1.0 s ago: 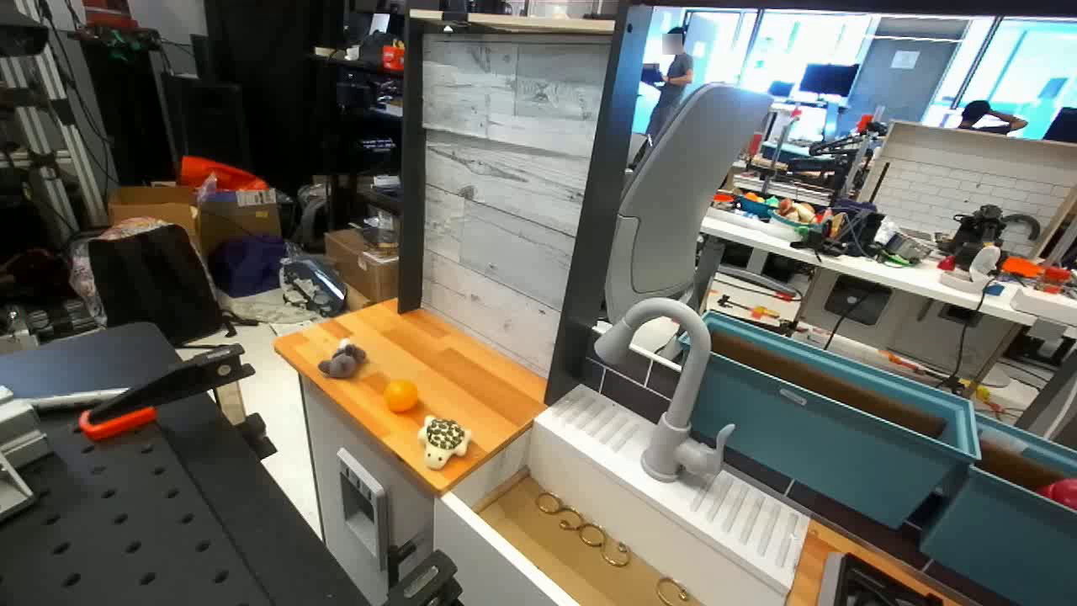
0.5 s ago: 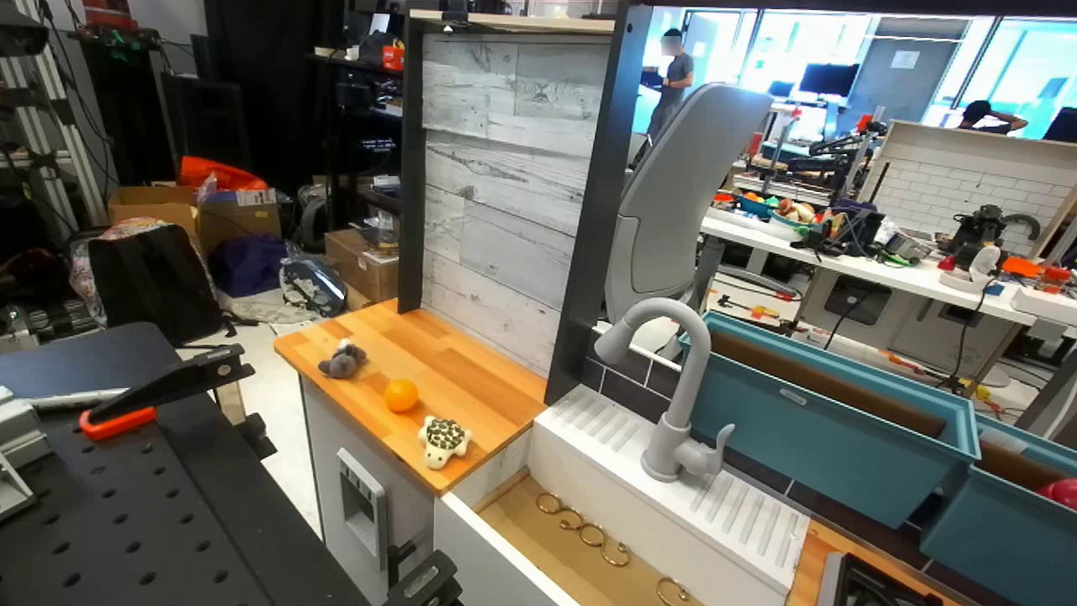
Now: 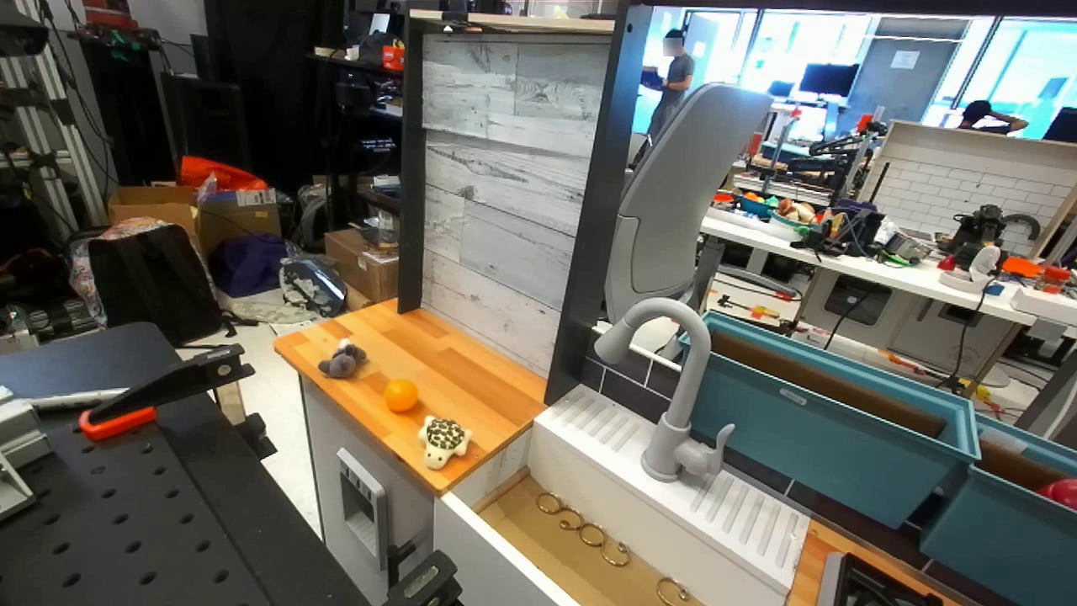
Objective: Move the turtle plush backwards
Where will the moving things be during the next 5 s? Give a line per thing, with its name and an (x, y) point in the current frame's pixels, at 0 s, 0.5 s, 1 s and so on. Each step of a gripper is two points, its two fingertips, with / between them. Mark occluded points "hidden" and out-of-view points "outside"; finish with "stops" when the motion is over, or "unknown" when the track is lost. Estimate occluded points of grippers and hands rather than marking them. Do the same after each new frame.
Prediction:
white spotted turtle plush: (443, 439) (443, 439) (443, 439) (443, 439) (443, 439) (443, 439) (443, 439) (443, 439) (445, 439) (435, 426) (441, 358)
gripper: outside outside outside (454, 192)/(390, 172) (497, 319)/(440, 293) (492, 389)/(438, 362) (490, 422)/(439, 394) (478, 455)/(428, 425) (474, 456)/(426, 427) (458, 438)/(438, 425) (451, 362)/(448, 360)

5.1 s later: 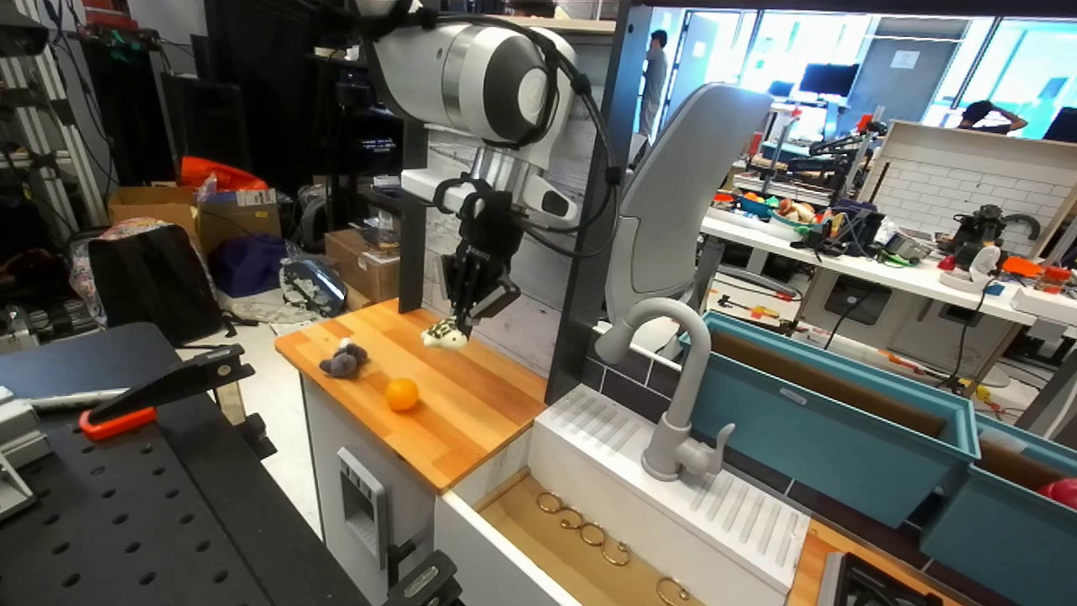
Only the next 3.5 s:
white spotted turtle plush: (446, 333) (459, 339) (476, 353) (478, 361) (480, 369) stops
gripper: (460, 342)/(456, 340) (473, 347)/(470, 344) (488, 357)/(485, 355) (494, 368)/(485, 360) (507, 372)/(478, 348) (506, 369)/(471, 338) (494, 373)/(460, 338) (464, 395)/(429, 354)

